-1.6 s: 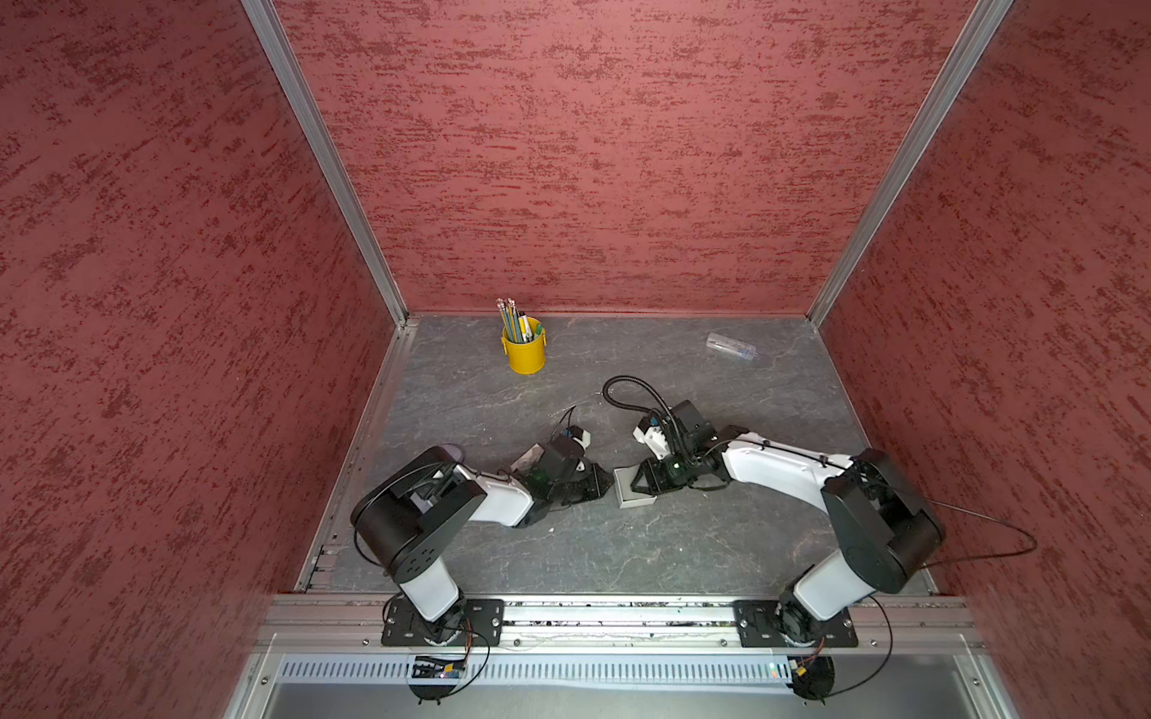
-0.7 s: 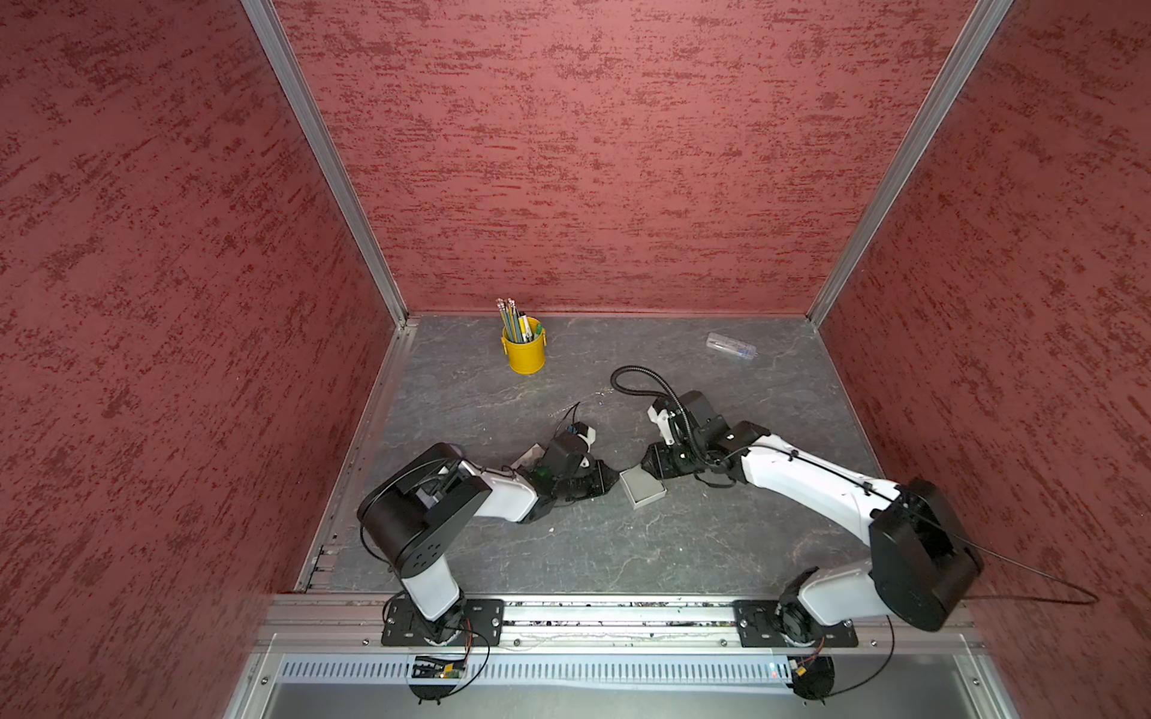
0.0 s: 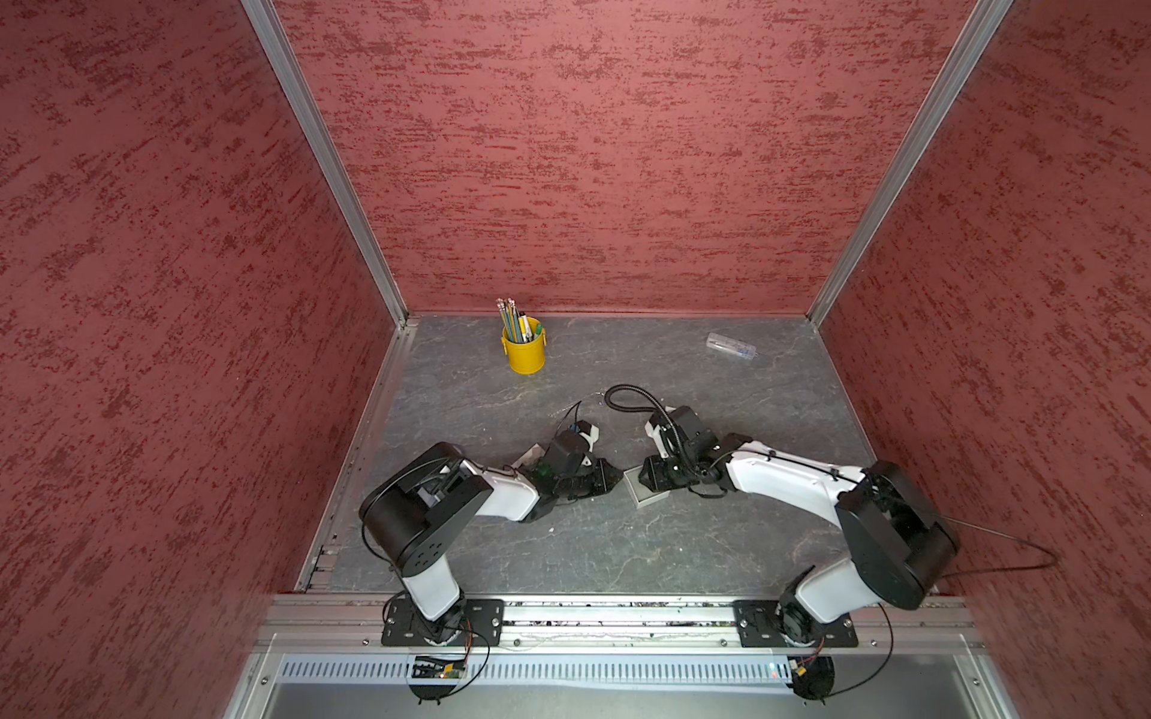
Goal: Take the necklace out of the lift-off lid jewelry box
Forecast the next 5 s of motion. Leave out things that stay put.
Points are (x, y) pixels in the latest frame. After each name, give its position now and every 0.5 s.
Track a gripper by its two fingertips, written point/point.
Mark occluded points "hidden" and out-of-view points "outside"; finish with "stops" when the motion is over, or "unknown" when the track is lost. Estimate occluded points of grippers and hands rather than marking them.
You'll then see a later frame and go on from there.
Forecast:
white box lid with bow: (678, 424) (678, 424) (678, 424) (678, 424) (678, 424) (678, 424) (678, 424) (678, 424) (680, 425) (677, 443) (665, 469)
robot's left gripper: (617, 476)/(621, 475) (616, 475)/(620, 474) (613, 474)/(617, 473) (611, 470)/(615, 469) (605, 452)/(612, 450) (610, 439)/(622, 437) (618, 433)/(630, 432) (616, 434)/(628, 433) (607, 437)/(619, 436) (600, 478)/(611, 477) (615, 488)/(620, 487)
robot's right gripper: (640, 479)/(654, 477) (636, 466)/(645, 465) (634, 476)/(644, 474) (634, 468)/(644, 468) (643, 409)/(675, 410) (669, 415)/(705, 421) (665, 413)/(698, 419) (665, 415)/(695, 419) (666, 416)/(695, 418) (667, 437)/(693, 435) (650, 462)/(674, 456)

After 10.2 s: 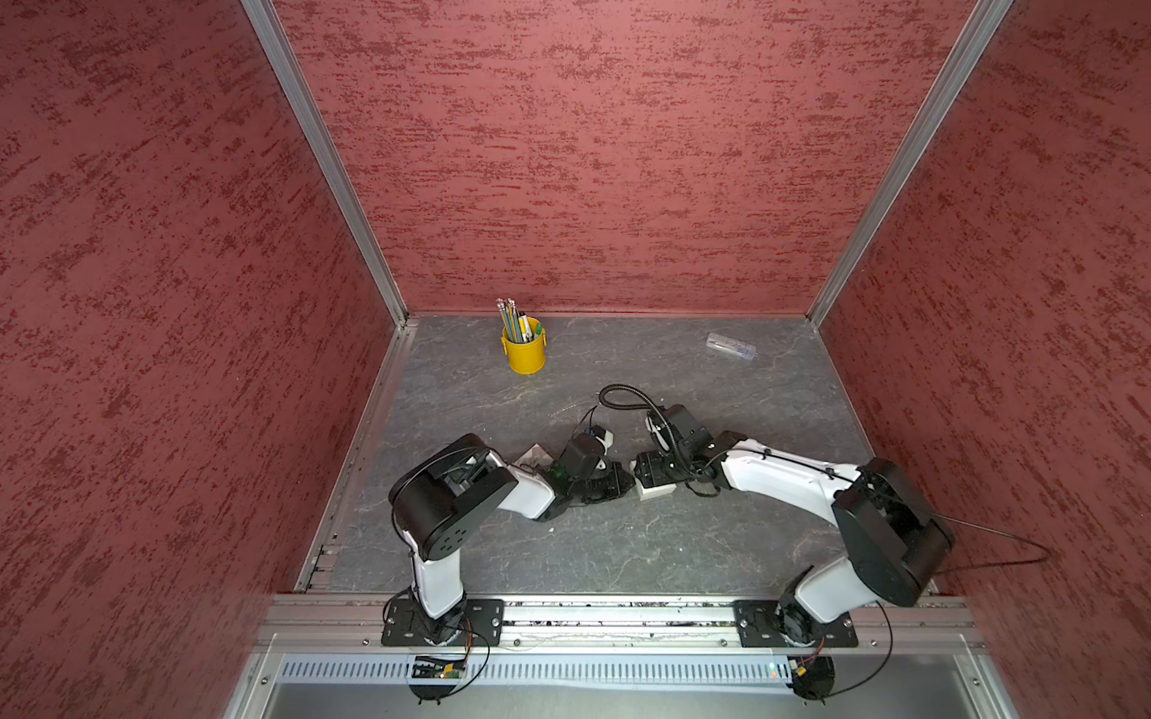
white jewelry box base: (655, 480) (655, 480) (655, 480) (656, 479) (658, 477) (673, 445) (678, 428) (678, 424) hidden (678, 424) hidden
white box lid with bow: (655, 476) (655, 476) (655, 476) (656, 475) (658, 473) (673, 441) (678, 425) (678, 421) hidden hidden hidden
white jewelry box base: (536, 471) (536, 471) hidden (536, 471) (536, 471) (536, 471) (536, 471) (536, 471) (553, 469) (586, 465) (593, 464)
patterned white box lid: (536, 467) (536, 467) (536, 467) (536, 467) (536, 467) (536, 467) (536, 467) (536, 467) (553, 466) (586, 462) (593, 460)
robot's left gripper: (632, 482)/(635, 482) (623, 472)/(633, 469) (607, 469)/(625, 464) (625, 475)/(641, 472) (638, 477)/(646, 475) (654, 446)/(663, 443) (640, 416)/(659, 412) (538, 424)/(560, 415) (523, 469)/(541, 460) (576, 459)/(594, 455) (571, 497)/(580, 495)
robot's right gripper: (635, 474)/(664, 468) (632, 471)/(670, 464) (642, 452)/(681, 448) (659, 457)/(689, 458) (655, 477)/(673, 478) (671, 440)/(690, 444) (692, 412)/(721, 420) (654, 426)/(681, 430) (606, 441)/(634, 442) (607, 438)/(635, 438) (589, 421)/(605, 419)

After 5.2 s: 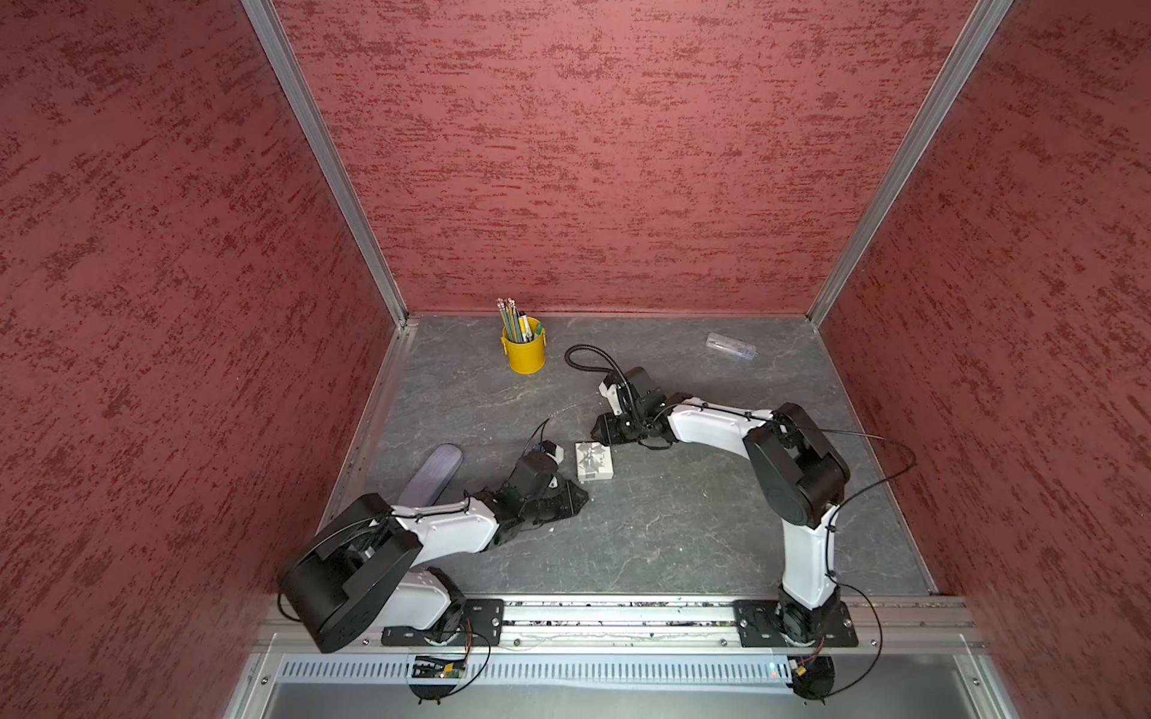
white jewelry box base: (593, 464) (602, 467) (611, 466) (613, 467) (613, 467) (614, 467) (615, 467) (615, 467) (613, 467) (621, 457) (626, 452)
patterned white box lid: (593, 460) (602, 463) (611, 462) (613, 464) (613, 464) (614, 464) (615, 464) (615, 464) (613, 464) (621, 454) (626, 448)
robot's left gripper: (580, 499)/(587, 497) (583, 482)/(590, 480) (589, 478)/(599, 475) (565, 474)/(586, 467) (545, 485)/(567, 478) (543, 488)/(566, 480) (546, 485)/(569, 482) (546, 485)/(570, 482) (544, 469)/(581, 480) (569, 462)/(599, 498) (590, 445)/(619, 483)
robot's right gripper: (594, 434)/(608, 432) (615, 456)/(631, 454) (624, 461)/(648, 459) (604, 452)/(639, 435) (600, 467)/(632, 443) (599, 472)/(627, 451) (597, 473)/(627, 453) (599, 473)/(625, 456) (601, 470)/(626, 455) (611, 458)/(637, 445) (615, 454)/(641, 443)

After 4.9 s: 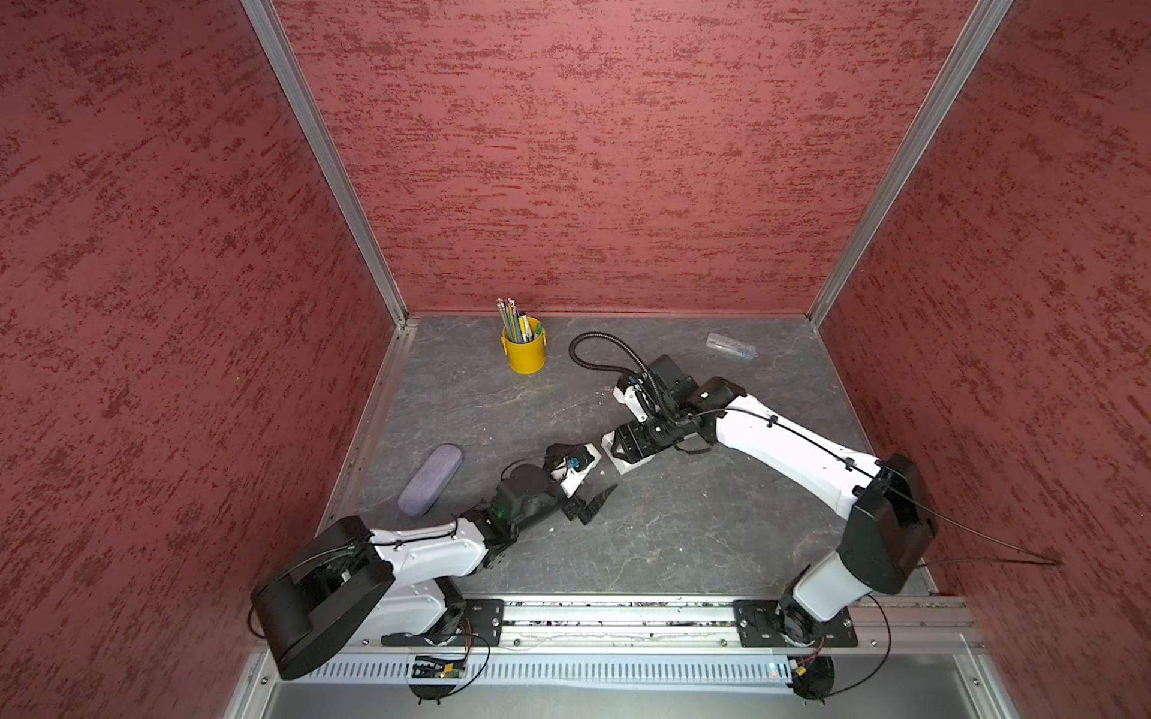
patterned white box lid: (626, 448) (626, 451) (626, 451) (626, 451) (626, 451) (626, 451) (629, 446) (643, 432) (696, 465) (709, 485) (709, 485)
robot's left gripper: (585, 448)/(615, 485) (603, 443)/(629, 481) (608, 446)/(630, 478) (609, 447)/(628, 476) (608, 446)/(629, 477) (608, 447)/(628, 475) (607, 444)/(627, 472) (603, 450)/(623, 478) (597, 455)/(617, 483) stops
robot's right gripper: (615, 452)/(641, 441) (615, 454)/(642, 444) (615, 455)/(641, 444) (615, 455)/(641, 445) (615, 455)/(640, 445) (613, 455)/(639, 445) (615, 450)/(641, 441) (626, 438)/(653, 431) (677, 461)/(709, 460) (681, 452)/(713, 454) (626, 448)/(646, 444)

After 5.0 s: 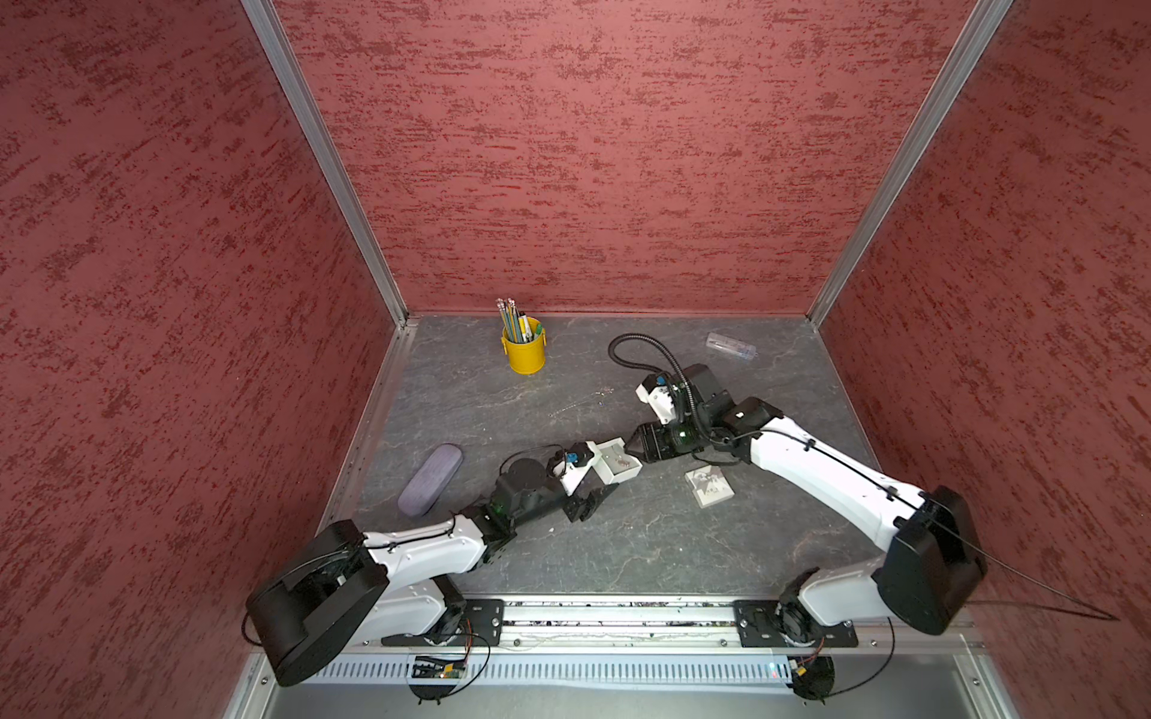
white jewelry box base: (615, 462) (615, 464) (621, 475) (633, 494) stops
robot's left gripper: (596, 456)/(616, 484) (597, 458)/(616, 486) (591, 458)/(617, 493) (572, 482)/(602, 497) (570, 490)/(598, 491) (583, 491)/(599, 487) (600, 494)/(612, 490) stops
robot's right gripper: (626, 448)/(646, 444) (628, 455)/(632, 454) (636, 470)/(636, 469) (646, 490)/(652, 489) (636, 470)/(656, 467) (629, 488)/(651, 484) (626, 497)/(649, 491) (624, 485)/(647, 478) (621, 492)/(645, 485) (619, 498)/(644, 489) (625, 497)/(635, 493)

